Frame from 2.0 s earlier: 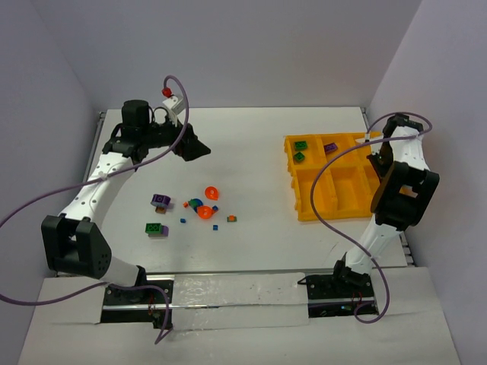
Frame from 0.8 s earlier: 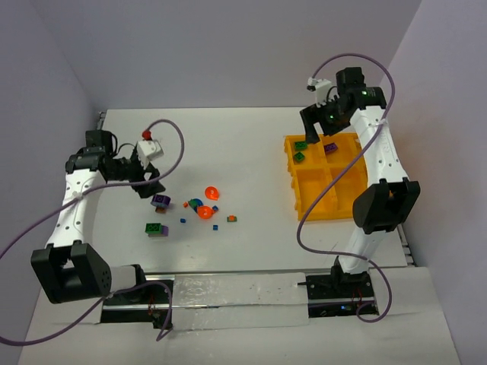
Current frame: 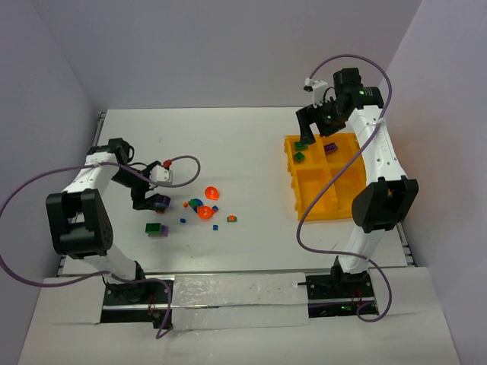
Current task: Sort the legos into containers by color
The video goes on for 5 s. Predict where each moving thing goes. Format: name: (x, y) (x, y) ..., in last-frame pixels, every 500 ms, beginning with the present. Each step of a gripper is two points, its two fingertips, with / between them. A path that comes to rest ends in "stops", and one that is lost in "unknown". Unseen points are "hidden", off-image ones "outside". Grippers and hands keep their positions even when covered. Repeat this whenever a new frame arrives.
purple rounded brick: (161, 201) (161, 201) (164, 195) (183, 154) (217, 128) (224, 129) (226, 126) (226, 124) (230, 125) (235, 125) (237, 125)
brown flat brick: (161, 208) (161, 208) (165, 203) (187, 160) (224, 135) (231, 136) (236, 135) (306, 143) (366, 171) (379, 193) (378, 192)
robot's left gripper: (157, 188)/(156, 209) (162, 192)/(161, 208) (166, 197)/(164, 205) (179, 151)/(183, 158) (212, 124)/(219, 130) (223, 126)/(230, 133) (223, 125)/(230, 132) (218, 114)/(226, 120) (227, 124)/(234, 130) (230, 122)/(237, 129) (234, 120)/(240, 127)
robot's right gripper: (302, 143)/(321, 133) (303, 143)/(323, 133) (300, 141)/(319, 133) (281, 120)/(300, 119) (236, 135)/(250, 133) (229, 140)/(239, 138) (233, 138)/(234, 137) (297, 144)/(300, 144) (374, 171)/(377, 171) (381, 190)/(385, 190) (384, 195)/(388, 195)

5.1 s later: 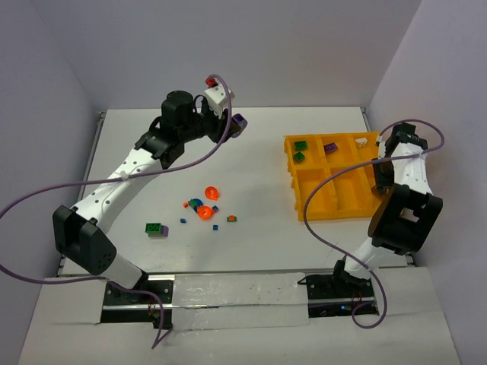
purple rounded brick: (237, 125) (238, 125) (242, 145) (242, 149) (242, 152) (241, 155) (279, 151) (316, 147) (344, 145) (335, 154) (331, 156)
robot's left gripper: (234, 121)/(240, 127) (234, 120)/(240, 127) (241, 141)/(243, 149) (242, 149)/(242, 158) (243, 151)/(243, 160) (243, 150)/(243, 159) (219, 127)/(227, 149) (180, 110)/(200, 121) (167, 130)/(187, 140) (153, 190)/(165, 209) (156, 211)/(160, 232)
robot's right gripper: (381, 195)/(390, 195) (377, 164)/(396, 163) (292, 139)/(306, 126) (254, 153)/(257, 131) (245, 162)/(245, 139) (245, 160)/(245, 150) (273, 141)/(276, 134) (340, 140)/(348, 137) (341, 146)/(349, 144) (333, 150)/(349, 144) (325, 129)/(348, 121)

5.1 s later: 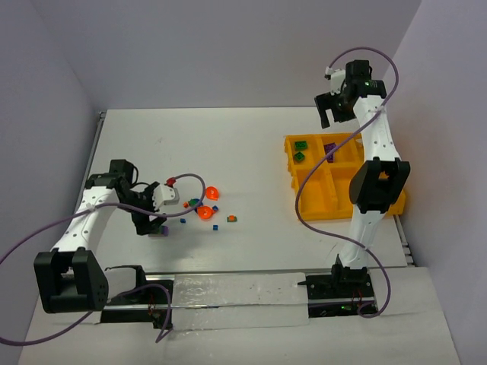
green square brick: (153, 229) (153, 229) (153, 229) (172, 156) (208, 151) (211, 151) (214, 150) (213, 147) (198, 132) (201, 127) (203, 128)
light purple brick with orange print: (161, 232) (161, 231) (161, 227) (180, 157) (215, 154) (218, 153) (221, 153) (231, 153) (290, 145) (335, 132) (335, 139)
robot's left gripper: (155, 211)/(159, 232) (157, 215)/(158, 235) (157, 221)/(157, 230) (175, 153)/(178, 161) (210, 150)/(211, 158) (217, 150)/(218, 159) (219, 149)/(220, 158) (215, 146)/(217, 155) (198, 130)/(201, 137) (203, 126)/(209, 133) (204, 127)/(209, 133)
robot's right gripper: (323, 127)/(345, 119) (315, 124)/(337, 115) (314, 124)/(337, 116) (283, 124)/(297, 110) (235, 146)/(236, 123) (223, 158)/(220, 137) (224, 158)/(222, 148) (227, 158)/(226, 149) (299, 139)/(303, 133) (342, 136)/(348, 131) (343, 140)/(349, 133)

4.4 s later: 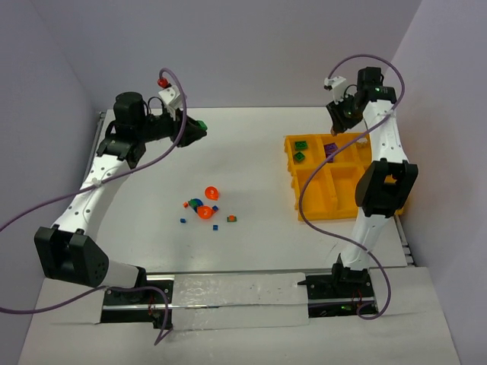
green square brick: (201, 126) (202, 128) (204, 129) (206, 137) (217, 146) (220, 147) (223, 147) (226, 146) (254, 134) (296, 129) (313, 129)
light purple brick with orange print: (335, 130) (335, 137) (335, 144) (335, 155) (336, 157) hidden hidden hidden (336, 157) stops
robot's left gripper: (202, 125)/(207, 132) (204, 127)/(209, 133) (204, 128)/(209, 135) (206, 131)/(211, 137) (218, 143)/(221, 153) (221, 142)/(225, 152) (225, 143)/(229, 153) (227, 143)/(231, 154) (214, 127)/(230, 151) (192, 116)/(215, 131) (184, 129)/(206, 142)
robot's right gripper: (334, 130)/(341, 125) (344, 138)/(351, 132) (339, 145)/(344, 138) (335, 146)/(348, 128) (273, 112)/(287, 99) (229, 138)/(239, 131) (219, 147)/(229, 139) (220, 147)/(224, 144) (238, 136)/(242, 134) (301, 122)/(307, 120) (311, 128)/(316, 124)

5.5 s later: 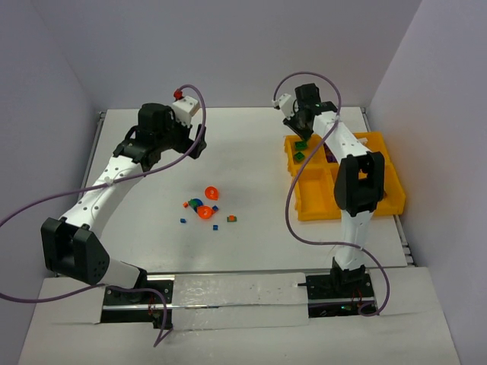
green square brick: (305, 138) (305, 144) (311, 160) stops
orange round piece: (212, 193) (212, 193) (212, 193) (212, 193) (212, 193) (212, 193) (214, 191) (229, 165) (240, 153) (245, 152) (266, 148)
robot's left gripper: (184, 132)/(206, 144) (183, 132)/(205, 144) (176, 145)/(194, 155) (192, 177)/(197, 192) (205, 181)/(206, 189) (211, 187)/(212, 192) (214, 189)/(214, 189) (225, 152)/(225, 152) (237, 149)/(237, 149) (240, 147)/(241, 148) (228, 133)/(243, 147)
robot's right gripper: (303, 136)/(307, 132) (305, 145)/(313, 135) (302, 142)/(318, 125) (285, 130)/(304, 116) (278, 136)/(296, 124) (280, 135)/(297, 125) (280, 137)/(296, 128) (264, 151)/(276, 145) (242, 152)/(250, 147) (244, 151)/(246, 150) (273, 147)/(273, 147)

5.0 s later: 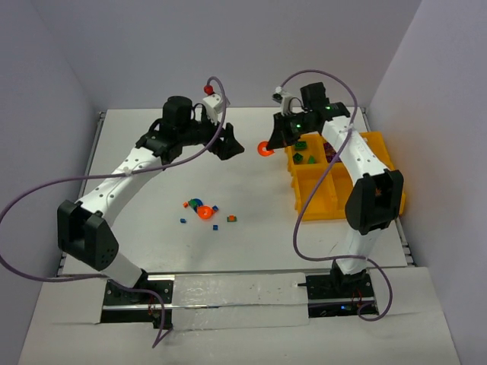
orange round piece: (266, 148) (329, 172) (354, 181) (348, 184) stops
green and blue piece: (196, 205) (196, 205) (196, 205) (196, 205) (196, 205) (196, 205) (196, 205) (196, 205) (196, 204) (197, 195) hidden
robot's left gripper: (229, 134)/(244, 148) (217, 128)/(234, 141) (192, 143)/(210, 152) (181, 181)/(190, 196) (191, 190)/(188, 205) (195, 191)/(190, 204) (199, 197)/(193, 208) (197, 200)/(192, 208) (197, 203)/(193, 209) (196, 203)/(194, 207) (200, 179)/(199, 183)
robot's right gripper: (268, 147)/(268, 147) (350, 154)/(350, 154) (358, 179)/(358, 179) (346, 180)/(360, 171) (343, 153)/(363, 142) (336, 148)/(356, 141) (335, 146)/(356, 139) (335, 146)/(356, 139) (335, 146)/(356, 140) (332, 144)/(354, 137) (311, 128)/(330, 124)

